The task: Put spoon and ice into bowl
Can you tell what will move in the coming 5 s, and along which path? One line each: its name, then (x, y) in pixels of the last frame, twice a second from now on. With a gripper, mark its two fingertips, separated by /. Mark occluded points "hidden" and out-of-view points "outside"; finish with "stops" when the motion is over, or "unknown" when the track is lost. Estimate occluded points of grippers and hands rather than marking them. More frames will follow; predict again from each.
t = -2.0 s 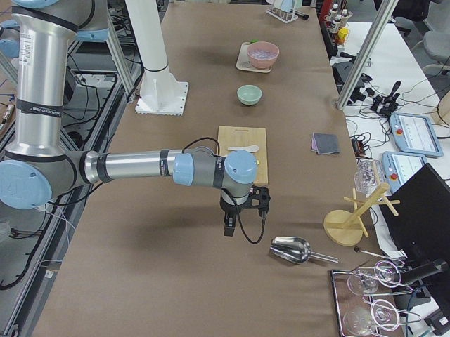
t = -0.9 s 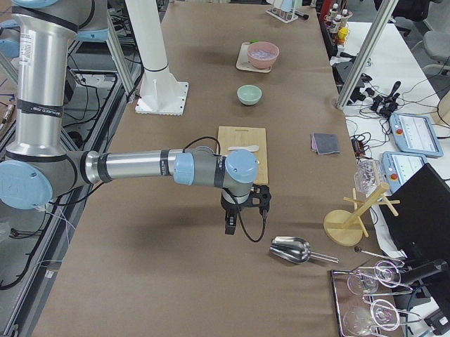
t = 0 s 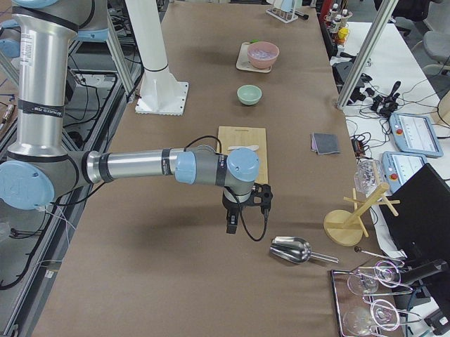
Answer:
robot's left gripper: outside outside outside outside outside outside outside (269, 13)/(268, 18) (272, 29)/(272, 35) (268, 42)/(268, 49) (267, 49)/(266, 55)
robot's right gripper: (232, 205)/(230, 229) (232, 205)/(231, 229) (233, 205)/(232, 228) (233, 204)/(232, 228) (233, 204)/(231, 228) (242, 194)/(243, 217) (249, 188)/(251, 211) (254, 185)/(257, 208) (260, 166)/(262, 189) (262, 151)/(261, 172) (261, 144)/(260, 165)

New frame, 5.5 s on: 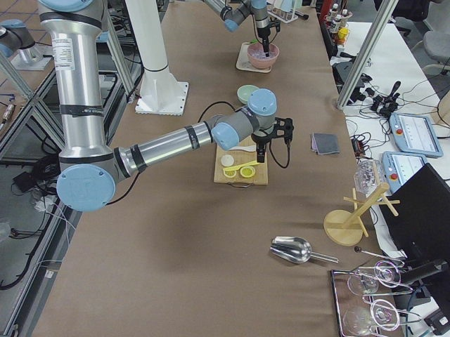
clear ice cube: (265, 55) (265, 55) (265, 55) (267, 53) (269, 50) (270, 49) (269, 55) (268, 62) (262, 69) (259, 73) (257, 75)
robot's left gripper: (267, 52)/(267, 57) (266, 53)/(266, 57) (265, 53)/(265, 56) (263, 56)/(263, 58) (264, 54)/(264, 55) (271, 47)/(271, 48) (275, 49)/(275, 49) (267, 62)/(268, 63) (262, 69)/(262, 70) (257, 74)/(258, 75) (257, 74)/(257, 75)
robot's right gripper: (262, 139)/(261, 159) (261, 136)/(261, 156) (260, 136)/(259, 156) (259, 137)/(259, 157) (261, 134)/(259, 154) (256, 127)/(256, 145) (246, 124)/(246, 140) (240, 130)/(241, 145) (239, 138)/(241, 151) (241, 143)/(242, 155) (242, 147)/(243, 152)

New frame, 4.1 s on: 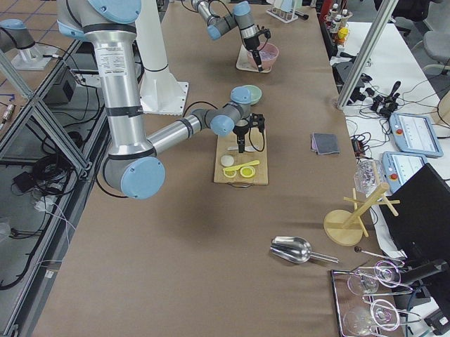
white spoon: (244, 148) (244, 148) (245, 145) (246, 134) (248, 123) (249, 111) (250, 99) (250, 87) (247, 89) (244, 92) hidden
clear ice cube: (261, 71) (259, 73) (257, 75) hidden hidden hidden hidden (249, 99) (249, 99) (249, 99) hidden
robot's left gripper: (260, 71)/(261, 72) (257, 74)/(257, 75) (257, 74)/(257, 75) (255, 75)/(256, 76) (249, 82)/(249, 84) (251, 78)/(253, 82) (266, 49)/(265, 57) (274, 26)/(272, 33) (276, 22)/(273, 29) (276, 21)/(274, 29) (278, 17)/(276, 24)
robot's right gripper: (240, 139)/(241, 152) (241, 143)/(243, 155) (243, 148)/(243, 151) (243, 141)/(243, 144) (247, 122)/(247, 125) (249, 112)/(249, 116) (249, 95)/(249, 98) (251, 86)/(251, 88) (245, 84)/(246, 87) (244, 77)/(245, 86) (256, 86)/(259, 99)

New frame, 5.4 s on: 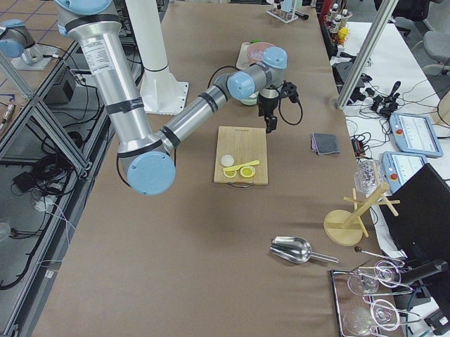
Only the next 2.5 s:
robot's left gripper: (281, 2)/(278, 10) outside/(272, 0) outside outside stops
robot's right gripper: (261, 116)/(268, 132) (266, 158)/(273, 176) (257, 181)/(261, 203) (244, 194)/(244, 218) stops

